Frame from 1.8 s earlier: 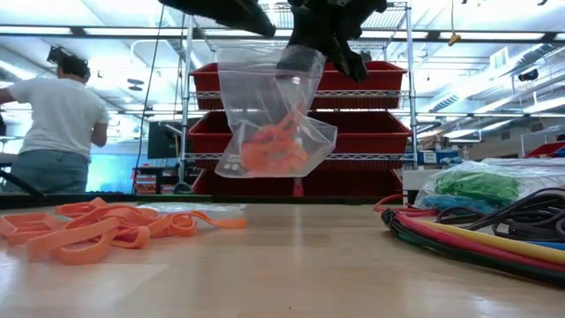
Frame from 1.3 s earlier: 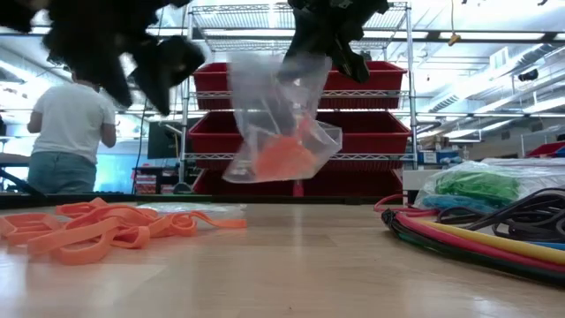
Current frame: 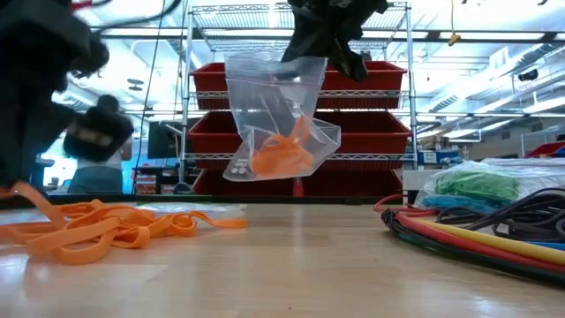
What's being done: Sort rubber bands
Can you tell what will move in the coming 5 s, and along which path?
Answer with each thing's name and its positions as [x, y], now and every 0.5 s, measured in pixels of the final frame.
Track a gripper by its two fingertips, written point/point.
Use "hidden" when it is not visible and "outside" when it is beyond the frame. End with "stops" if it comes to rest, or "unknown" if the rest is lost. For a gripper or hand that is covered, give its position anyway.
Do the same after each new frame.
orange rubber band: [26, 208] [22, 226] [22, 226] [22, 226] [22, 225] [24, 169] [26, 99] [170, 45] [260, 55] [278, 95] [266, 100]
robot's left gripper: [9, 185]/[8, 185] [106, 9]/[106, 9] [24, 167]/outside [11, 208]/outside [4, 249]/outside outside outside outside [242, 47]/[241, 47] [267, 41]/[255, 43] [179, 95]/[150, 91]

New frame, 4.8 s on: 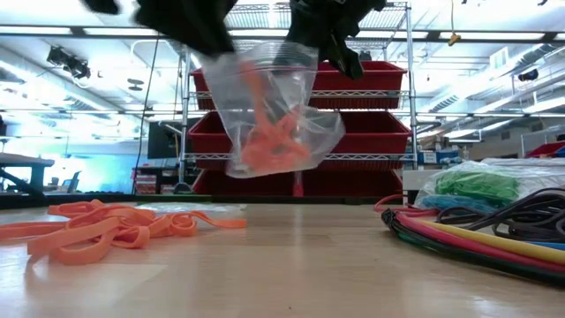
clear zip bag: [271, 110] [275, 110] [273, 110] [272, 109] [273, 108] [281, 99] [300, 87] [301, 79] [289, 76] [276, 73] [273, 72]
orange rubber band: [278, 133] [282, 138] [279, 137] [279, 135] [281, 135] [289, 129] [306, 122] [307, 116] [297, 111] [286, 107] [283, 107]
orange rubber band: [258, 99] [279, 102] [276, 100] [278, 98] [281, 96] [297, 88] [331, 67] [335, 57] [317, 57] [299, 57] [296, 57]
orange rubber band: [31, 230] [31, 230] [33, 229] [34, 229] [34, 229] [30, 227] [27, 226] [83, 182] [177, 110] [271, 37] [290, 41]
orange rubber band: [82, 211] [82, 211] [82, 211] [82, 211] [82, 211] [85, 211] [86, 211] [81, 212] [73, 214] [65, 216] [64, 216]
robot's left gripper: [238, 58]/[219, 59] [89, 179]/[37, 173] [78, 236]/[49, 234] [78, 220]/[78, 221] [55, 214]/[8, 213] [51, 238]/outside [63, 255]/[60, 256] [70, 66]/[70, 66] outside outside [287, 10]/outside
robot's right gripper: [273, 73]/[273, 73] [273, 73]/[273, 73] [272, 72]/[272, 72] [272, 72]/[272, 72] [272, 70]/[272, 70] [274, 58]/[274, 58] [282, 36]/[282, 36] [291, 21]/[291, 21] [277, 25]/[277, 25] [268, 24]/[268, 24] [269, 23]/[269, 23]

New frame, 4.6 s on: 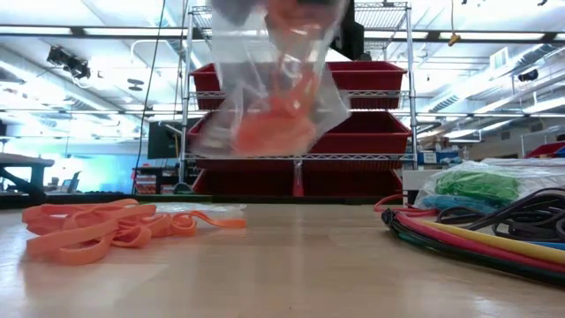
clear zip bag: [274, 72] [272, 72] [300, 78] [306, 79] [303, 78] [299, 77] [300, 76] [301, 76] [303, 77] stops
orange rubber band: [284, 106] [283, 107] [304, 115] [310, 117] [307, 113] [306, 109] [308, 108] [308, 108] [310, 108] [313, 111] [312, 112]
orange rubber band: [296, 57] [296, 57] [334, 64] [346, 59] [344, 48] [342, 40] [344, 38] [345, 39] [349, 41] [351, 44] [351, 48]
orange rubber band: [290, 22] [290, 45] [314, 83] [321, 89] [318, 83] [318, 72] [319, 71] [320, 72] [322, 73] [325, 79] [325, 79]
robot's left gripper: outside [288, 7]/outside outside [122, 103]/[78, 86] [118, 208]/[105, 207] [106, 221]/[105, 221] [111, 207]/[110, 208] [71, 222]/[57, 224] [76, 226]/[76, 226] [158, 27]/[158, 26] [109, 111]/[89, 107]
robot's right gripper: [269, 24]/[269, 24] [269, 23]/[269, 23] [282, 27]/[282, 27] [283, 25]/[283, 25] [282, 25]/[282, 25] [284, 21]/[284, 21] stops

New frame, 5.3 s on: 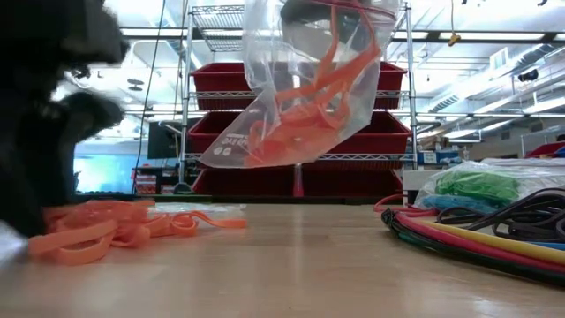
orange rubber band: [351, 53] [350, 51] [350, 47] [350, 47] [350, 48] [350, 48] [347, 50] [344, 51] [341, 50] stops
orange rubber band: [78, 214] [93, 165] [122, 104] [126, 106] [113, 200] [146, 168] [139, 171] [144, 170] [148, 172] [148, 176] [163, 142]
orange rubber band: [113, 211] [119, 181] [128, 133] [148, 134] [128, 200] [154, 178] [166, 177] [171, 169] [171, 164] [172, 165] [170, 173]
robot's left gripper: [72, 219]/[40, 228] [70, 179]/[66, 179] [99, 131]/[94, 129] [130, 136]/[127, 136] [111, 210]/[104, 211] [145, 160]/[145, 160] [151, 164]/[151, 164] [158, 167]/[158, 168] [161, 160]/[160, 162] [161, 160]/[160, 162] [163, 164]/[161, 166]

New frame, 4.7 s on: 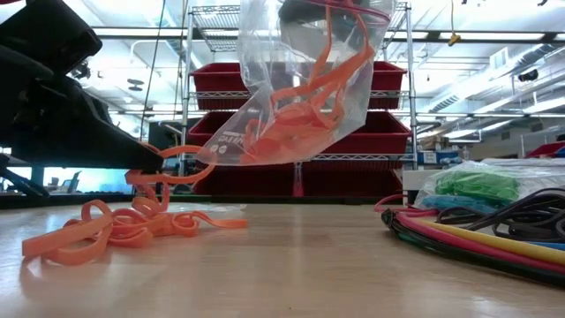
clear zip bag: [300, 78] [299, 79] [297, 81] [296, 83] [283, 111] [263, 119] [303, 68] [329, 50] [341, 62] [355, 72] [350, 70]
orange rubber band: [305, 112] [303, 115] [300, 118] [297, 121] [282, 158] [268, 175] [307, 110] [329, 76] [338, 95] [349, 113] [347, 110]
orange rubber band: [343, 50] [337, 55] [331, 60] [326, 65] [316, 103] [288, 108] [330, 66] [359, 34] [371, 47] [383, 67] [380, 60]
orange rubber band: [320, 81] [315, 86] [310, 91] [305, 95] [295, 135] [281, 152] [316, 98] [340, 56] [351, 74] [363, 93] [360, 88]
orange rubber band: [148, 177] [173, 120] [198, 62] [222, 5] [269, 27] [290, 141] [317, 102] [333, 73] [345, 90] [358, 106] [355, 103]
orange rubber band: [172, 165] [168, 178] [165, 192] [161, 205] [157, 209] [154, 213] [158, 213] stops
orange rubber band: [68, 238] [68, 238] [68, 238] [68, 238] [68, 238] [68, 238] [68, 238] [67, 229] [63, 205] [93, 154] [131, 210]
robot's left gripper: [161, 161]/[160, 162] [165, 160]/[163, 161] [174, 129]/[170, 123] outside outside [287, 18]/outside outside [69, 175]/outside [70, 240]/[50, 245] [93, 139]/[93, 139] [155, 136]/[146, 137]
robot's right gripper: [283, 19]/[283, 19] [283, 20]/[283, 20] [283, 20]/[283, 20] [279, 31]/[279, 31] [259, 54]/[259, 54] [258, 69]/[258, 69] [284, 28]/[284, 28] outside [326, 22]/[326, 22] stops

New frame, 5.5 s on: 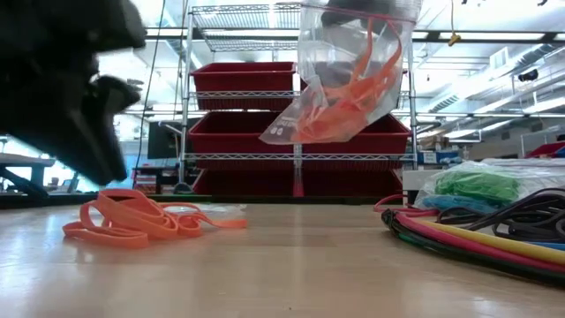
clear zip bag: [348, 69] [346, 68] [344, 67] [342, 65] [340, 65] [339, 64] [340, 65] [342, 65] [341, 64] [337, 63] [336, 62]
orange rubber band: [344, 109] [342, 108] [340, 106] [338, 104] [335, 103] [334, 102] [334, 102] [335, 102] [335, 101] [332, 99] [332, 97]
orange rubber band: [377, 57] [374, 54] [373, 51] [373, 49] [369, 49] [368, 48] [369, 48] [372, 50] [371, 49] [369, 42] [368, 41]
orange rubber band: [358, 87] [355, 85] [355, 83] [354, 82] [351, 82] [350, 80] [350, 81] [353, 81] [352, 80] [349, 76] [348, 75]
orange rubber band: [352, 102] [350, 101] [349, 99] [347, 97] [345, 97] [343, 95] [344, 96] [346, 96] [345, 95] [342, 92] [341, 91]
orange rubber band: [159, 216] [159, 217] [159, 218] [159, 218] [157, 218] [151, 218] stops
orange rubber band: [137, 213] [145, 189] [163, 190] [184, 213] [187, 210] [190, 174] [175, 82] [163, 215] [163, 215] [163, 215] [170, 215]
orange rubber band: [105, 235] [103, 236] [102, 237] [102, 237] [100, 237] [96, 237] [95, 238] [91, 239] stops
orange rubber band: [207, 221] [208, 221] [211, 222] [213, 222] [214, 222] [228, 222] [276, 225] stops
orange rubber band: [113, 219] [117, 219] [119, 219] [119, 219] [124, 219] [141, 181] [159, 68] [117, 217] [117, 218] [117, 219] [142, 157]
robot's left gripper: [125, 177]/[110, 180] [126, 207]/[125, 208] [177, 94]/[177, 94] [166, 99]/[163, 98] [169, 222]/[144, 227] [176, 176]/[176, 176] [191, 47]/[183, 32] [165, 116]/[150, 101] [114, 203]/[90, 203] [109, 202]/[102, 201] [126, 145]/[125, 145]

